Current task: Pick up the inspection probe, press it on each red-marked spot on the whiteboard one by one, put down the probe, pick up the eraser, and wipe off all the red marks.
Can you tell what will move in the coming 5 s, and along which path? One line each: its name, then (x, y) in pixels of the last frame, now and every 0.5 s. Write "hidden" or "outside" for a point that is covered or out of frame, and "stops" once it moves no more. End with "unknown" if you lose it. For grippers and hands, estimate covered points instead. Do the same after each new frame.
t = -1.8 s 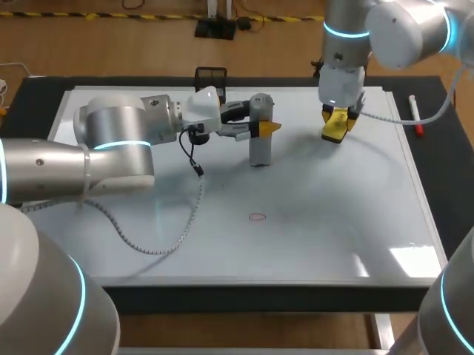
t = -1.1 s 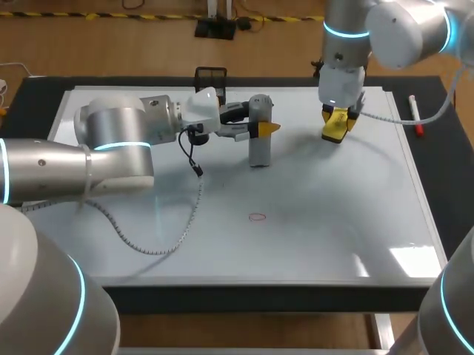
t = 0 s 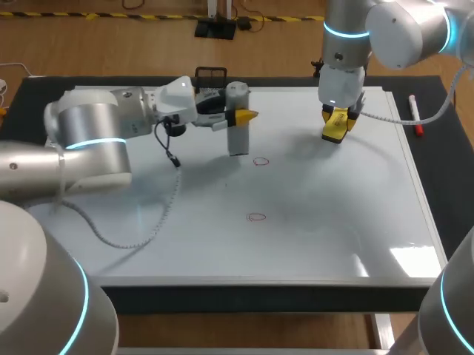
grey cylindrical inspection probe: (238, 119) (192, 121) (147, 128) (130, 133) stops
yellow whiteboard eraser: (338, 125) (338, 125) (338, 125) (323, 128) (292, 140) (262, 154) (252, 162) (250, 164) (260, 161) (278, 153) (297, 144)
robot's left gripper: (246, 101) (198, 102) (151, 108) (135, 114) stops
robot's right gripper: (340, 124) (340, 124) (340, 124) (331, 124) (294, 137) (261, 151) (250, 161) (250, 163) (259, 159) (278, 156) (287, 147)

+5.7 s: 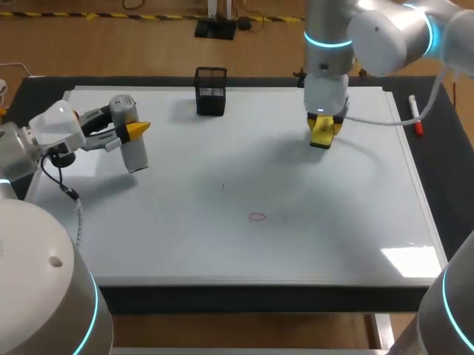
grey cylindrical inspection probe: (129, 134) (129, 134) (129, 134) (132, 135) (150, 146) (182, 163) (210, 174) (236, 181) (252, 184) (256, 184) (254, 181)
yellow whiteboard eraser: (324, 131) (334, 127) stops
robot's left gripper: (135, 114) (135, 114) (135, 114) (135, 114) (157, 128) (191, 150) (221, 156) (249, 167) (265, 169) stops
robot's right gripper: (325, 129) (336, 126) stops

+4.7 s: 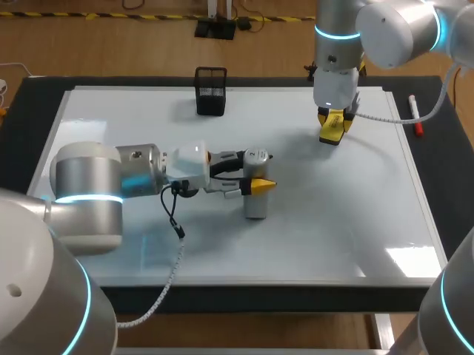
grey cylindrical inspection probe: (256, 184) (253, 178) (223, 158) (167, 147) (119, 141) (105, 141) (101, 142) stops
yellow whiteboard eraser: (334, 127) (334, 127) (334, 127) (334, 127) (334, 127) (333, 128) (331, 129) (311, 151) (287, 179) (260, 202) (242, 216)
robot's left gripper: (267, 169) (264, 162) (233, 141) (175, 130) (122, 121) (105, 123) stops
robot's right gripper: (336, 125) (336, 125) (336, 125) (336, 125) (336, 125) (336, 125) (335, 126) (320, 149) (295, 177) (258, 198) (240, 213)

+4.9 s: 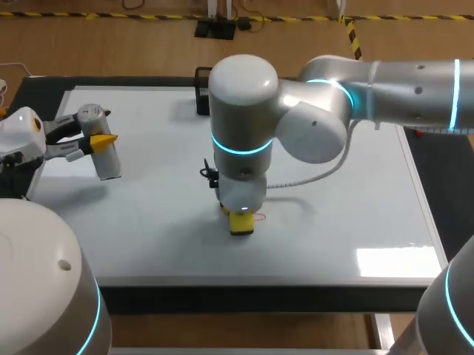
yellow whiteboard eraser: (241, 216) (244, 218) (258, 211) (273, 203) (285, 194) (281, 178) (278, 161) (273, 142) (264, 117) (260, 105) (259, 104)
robot's right gripper: (241, 211) (244, 214) (267, 212) (282, 209) (286, 191) (286, 190) (283, 170) (272, 136) (261, 111) (262, 104) (260, 103)

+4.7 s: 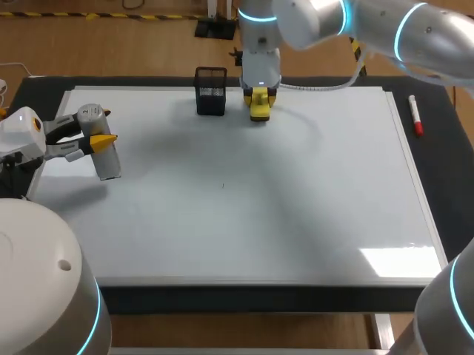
grey cylindrical inspection probe: (100, 142) (100, 142) (100, 142) (100, 142) (100, 142) (100, 142) (100, 142) (100, 142) (113, 120) (130, 93) (160, 56)
robot's left gripper: (105, 123) (105, 123) (105, 123) (105, 123) (105, 123) (105, 123) (105, 123) (105, 123) (114, 117) (137, 74) (168, 37)
robot's right gripper: (261, 103) (260, 103) (261, 103) (269, 95) (283, 82) (297, 67) (309, 62) stops

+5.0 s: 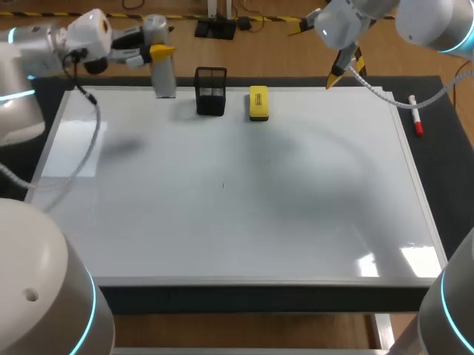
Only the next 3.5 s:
grey cylindrical inspection probe: (160, 56) (183, 48) (205, 40) (206, 45) (208, 53) (209, 60) (210, 67) (210, 73)
robot's left gripper: (168, 37) (197, 18) (213, 19) (214, 24) (216, 31) (215, 41) (218, 51) (218, 54)

